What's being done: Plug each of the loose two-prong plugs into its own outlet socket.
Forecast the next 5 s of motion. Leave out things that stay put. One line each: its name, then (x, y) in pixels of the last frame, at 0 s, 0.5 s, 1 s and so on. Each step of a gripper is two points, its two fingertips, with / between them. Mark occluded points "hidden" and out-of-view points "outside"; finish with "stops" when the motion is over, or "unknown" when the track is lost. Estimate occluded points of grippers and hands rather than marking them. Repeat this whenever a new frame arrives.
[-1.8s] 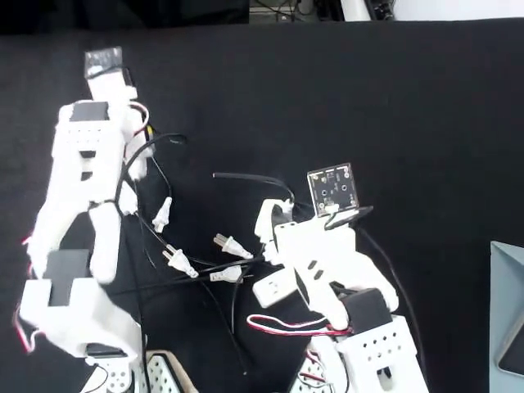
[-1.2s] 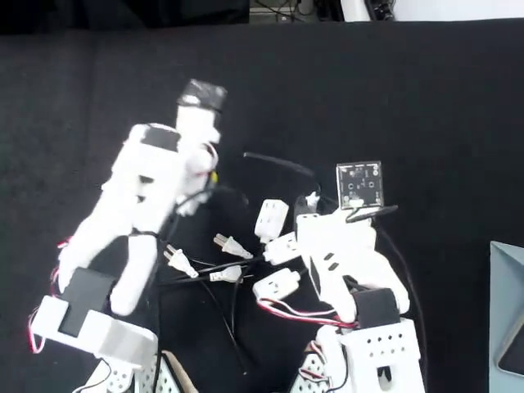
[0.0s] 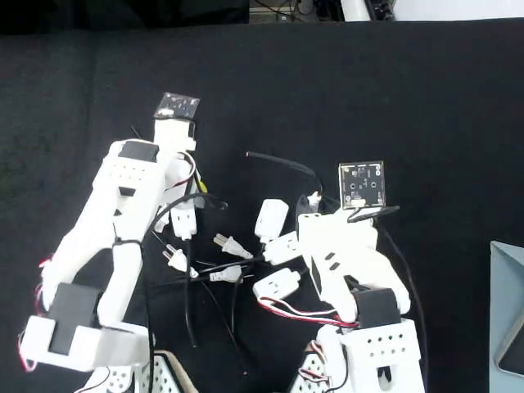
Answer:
white outlet socket: (183, 218) (183, 218) (185, 220) (203, 223) (202, 221) (204, 219) (200, 219) stops
white two-prong plug: (314, 203) (314, 203) (314, 203) (314, 203) (314, 203) (314, 203) (314, 203) (298, 200) (246, 202) (220, 203) (203, 203)
white two-prong plug: (179, 261) (179, 261) (172, 261) (172, 261) (171, 260) (171, 261) (168, 261) stops
left gripper: (199, 206)/(171, 208) (201, 213)/(172, 214) (201, 219)/(174, 214) (215, 233)/(192, 214) (215, 225)/(188, 208) (192, 246)/(167, 229) (171, 253)/(151, 241) (157, 243)/(138, 235) (123, 225)/(107, 222) (104, 222)/(91, 220) (91, 223)/(81, 221)
right gripper: (304, 201)/(322, 204) (304, 201)/(322, 204) (304, 201)/(322, 204) (304, 201)/(322, 204) (304, 201)/(322, 204) (304, 201)/(322, 204) (304, 201)/(322, 204) (288, 201)/(306, 201) (236, 206)/(254, 202) (211, 208)/(229, 202) (194, 208)/(211, 201)

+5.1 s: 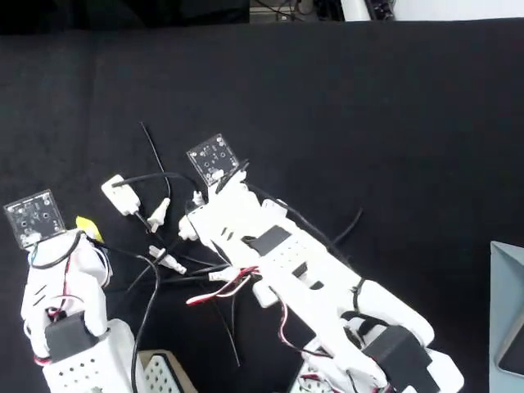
white two-prong plug: (200, 203) (197, 201) (200, 201) (202, 200) (205, 200) (210, 204) (214, 214) (210, 206) stops
right gripper: (191, 208)/(208, 201) (188, 206)/(206, 199) (191, 206)/(208, 198) (194, 206)/(211, 198) (197, 205)/(214, 197) (202, 210)/(219, 201) (208, 219)/(224, 210) (206, 213)/(221, 203) stops

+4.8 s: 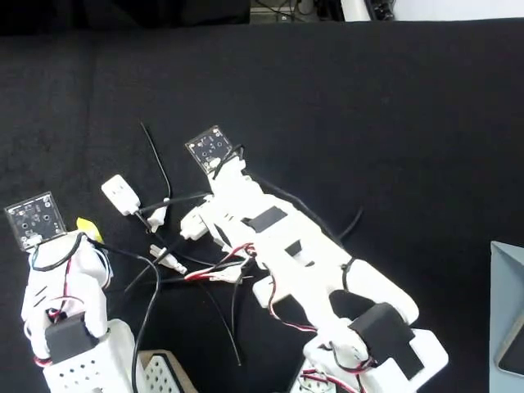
white outlet socket: (197, 220) (199, 223) (201, 225) (201, 225) (201, 224) (201, 225) (203, 230) (203, 230) (205, 228) stops
left gripper: (89, 223)/(79, 222) (89, 223)/(79, 222) (89, 223)/(79, 222) (89, 223)/(79, 222) (89, 223)/(79, 222) (89, 223)/(79, 222) (89, 223)/(80, 222) (92, 222)/(82, 220) (126, 215)/(118, 213) (187, 240)/(177, 237) (209, 249)/(184, 228)
right gripper: (205, 212)/(220, 202) (207, 215)/(223, 205) (209, 217)/(225, 208) (208, 217)/(224, 208) (207, 217)/(223, 207) (208, 217)/(224, 208) (212, 223)/(228, 213) (211, 223)/(232, 210) (224, 219)/(248, 205) (288, 209)/(315, 203) (300, 206)/(327, 202)

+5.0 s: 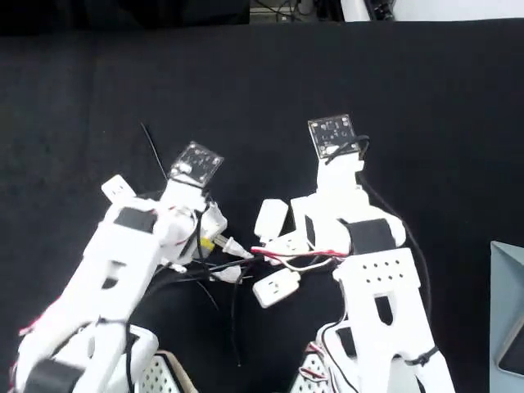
white outlet socket: (206, 227) (204, 216) (208, 179) (215, 145) (223, 125) (226, 112) stops
white two-prong plug: (215, 212) hidden (224, 142) (227, 129) (230, 107) (231, 93) stops
white two-prong plug: (167, 260) (172, 256) (176, 252) (179, 249) (181, 248) (182, 246) (182, 246) (182, 246) (183, 246) (186, 246) (186, 238)
left gripper: (209, 251)/(183, 229) (212, 230)/(189, 211) (220, 189)/(196, 171) (225, 149)/(202, 135) (227, 119)/(207, 111) (224, 100)/(206, 98) (199, 131)/(177, 125) (192, 159)/(166, 147) (185, 216)/(152, 207) (195, 241)/(165, 233) (199, 247)/(175, 241)

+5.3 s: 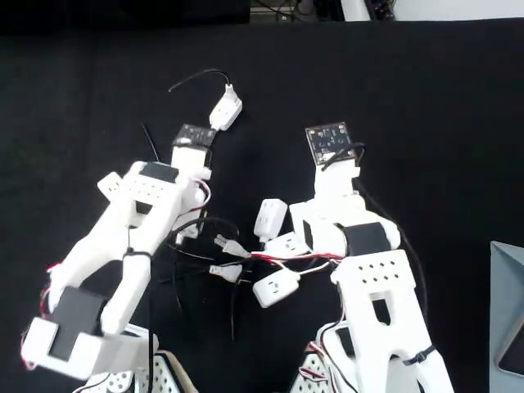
white two-prong plug: (183, 226) (170, 190) (190, 207) (210, 223) (210, 223) (210, 223) (210, 223) (208, 228) (214, 216) (223, 197) hidden
white outlet socket: (117, 192) hidden hidden (117, 192) (117, 192) (117, 192) (117, 192) (117, 192) (118, 187) (120, 181) (120, 181)
white two-prong plug: hidden (159, 215) hidden hidden hidden (159, 215) (159, 215) (159, 215) (162, 200) (170, 178) (171, 178)
left gripper: (195, 234)/(178, 229) (178, 193)/(165, 187) (185, 210)/(169, 202) (192, 228)/(174, 218) (144, 227)/(133, 223) (102, 246)/(93, 242) stops
right gripper: (298, 210)/(325, 205) (298, 210)/(325, 205) (309, 207)/(336, 204) (319, 204)/(346, 202) (269, 214)/(290, 203) (213, 223)/(226, 202) (208, 240)/(217, 217) (208, 237)/(215, 220) (212, 224)/(221, 210) (231, 192)/(244, 181) (249, 187)/(263, 178)

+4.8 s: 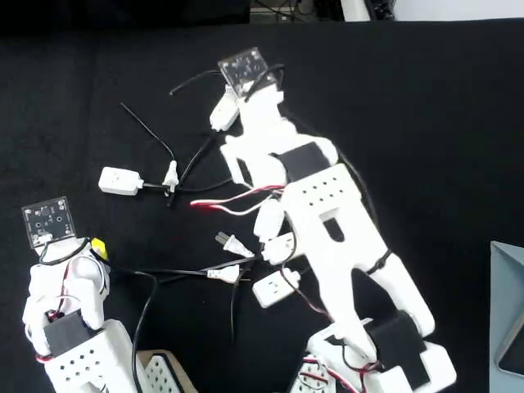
white two-prong plug: hidden (249, 201) (231, 217) (230, 218) (231, 221) (234, 227) (238, 233) (243, 241) (242, 222) hidden hidden
white two-prong plug: (234, 245) (234, 245) (234, 245) (234, 245) (234, 245) (237, 249) (241, 255) (245, 260) stops
left gripper: (102, 244)/(93, 241) (102, 244)/(93, 241) (102, 244)/(93, 241) (102, 244)/(93, 241) (102, 244)/(93, 241) (103, 244)/(94, 241) (103, 245)/(94, 241) (103, 245)/(94, 242) (103, 245)/(94, 242) (109, 243)/(100, 240) (121, 238)/(113, 235)
right gripper: (250, 171)/(264, 164) (244, 207)/(257, 196) (226, 223)/(239, 212) (224, 223)/(238, 213) (225, 226)/(239, 216) (227, 231)/(241, 222) (231, 237)/(245, 228) (237, 245)/(251, 236) (236, 225)/(250, 216) (257, 201)/(272, 193) (284, 206)/(300, 200)

